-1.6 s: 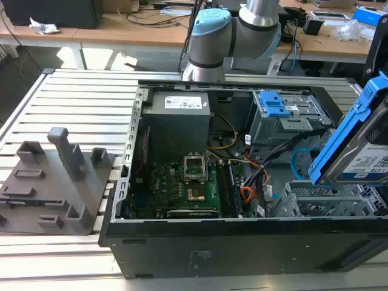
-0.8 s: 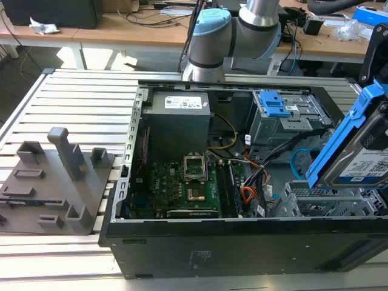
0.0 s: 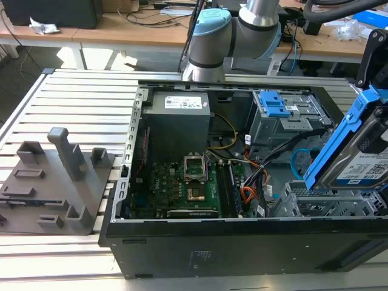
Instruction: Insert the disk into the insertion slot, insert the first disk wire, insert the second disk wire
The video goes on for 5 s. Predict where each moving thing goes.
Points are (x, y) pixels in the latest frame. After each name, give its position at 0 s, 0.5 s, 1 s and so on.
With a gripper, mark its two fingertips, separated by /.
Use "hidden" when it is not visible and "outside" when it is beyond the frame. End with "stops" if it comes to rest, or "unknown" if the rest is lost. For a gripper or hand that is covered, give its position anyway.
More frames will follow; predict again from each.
hard disk in blue caddy: (373, 147) (371, 149) (369, 151) (368, 153) (366, 154) (365, 155) (364, 157) (360, 155) (355, 151) (353, 153) (350, 156)
gripper: (355, 130)/(367, 146) (353, 132)/(365, 148) (351, 134)/(363, 151) (349, 137)/(360, 154) (348, 139)/(359, 155) (346, 140)/(357, 157) (345, 142)/(356, 159) (341, 140)/(351, 155) (338, 138)/(347, 153) (336, 141)/(345, 157) (334, 143)/(343, 158)

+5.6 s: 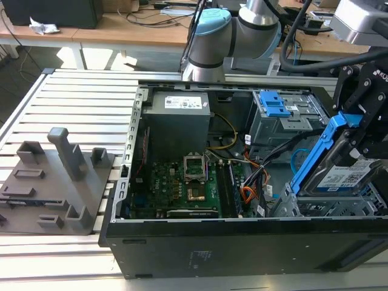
hard disk in blue caddy: (348, 159) (345, 163) (342, 168) (338, 174) (332, 183) (326, 192) (320, 200) (314, 209) stops
gripper: (331, 145)/(340, 160) (328, 150)/(337, 164) (324, 155)/(332, 170) (321, 160)/(329, 174) (319, 163)/(326, 177) (317, 166)/(324, 180) (317, 166)/(324, 181) (316, 164)/(325, 183) (316, 164)/(325, 183) (318, 170)/(322, 177) (320, 173)/(320, 174)

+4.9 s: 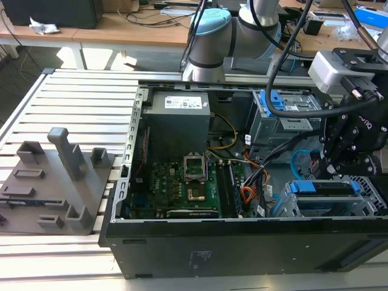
gripper: (320, 173)/(320, 174) (323, 173)/(323, 174) (332, 173)/(332, 173) (329, 176)/(330, 176) (328, 178)/(328, 179) (326, 181)/(326, 181) (326, 181)/(326, 181) (326, 181)/(326, 181) (325, 181)/(326, 181) (322, 174)/(329, 188) (325, 170)/(333, 184)

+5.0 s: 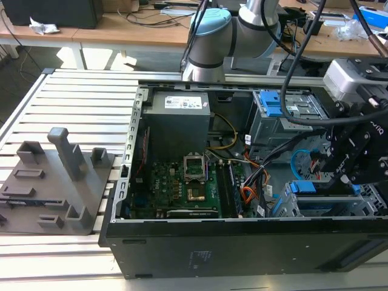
gripper: (325, 170)/(333, 184) (329, 165)/(337, 179) (328, 162)/(335, 176) (322, 150)/(329, 163) (321, 146)/(328, 158) (326, 145)/(334, 158) (332, 143)/(340, 155) (331, 144)/(338, 155) (325, 149)/(331, 161) (322, 152)/(328, 163) (323, 154)/(327, 162)

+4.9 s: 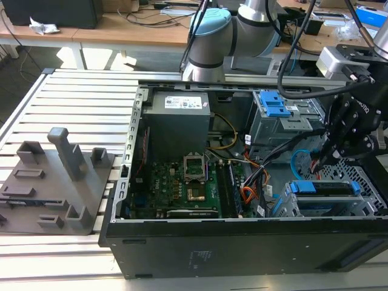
red disk power wire with black connector: (319, 162) (319, 162) (320, 162) (322, 164) (325, 167) (327, 169) (328, 171) (328, 174) (328, 175) stops
gripper: (322, 152)/(328, 163) (324, 156)/(326, 159) (325, 156)/(326, 159) (328, 156)/(330, 160) (331, 161)/(333, 165) (333, 164)/(335, 168) (335, 168)/(337, 172) (334, 170)/(336, 174) (333, 172)/(335, 176) (333, 175)/(336, 179) (335, 177)/(337, 181)

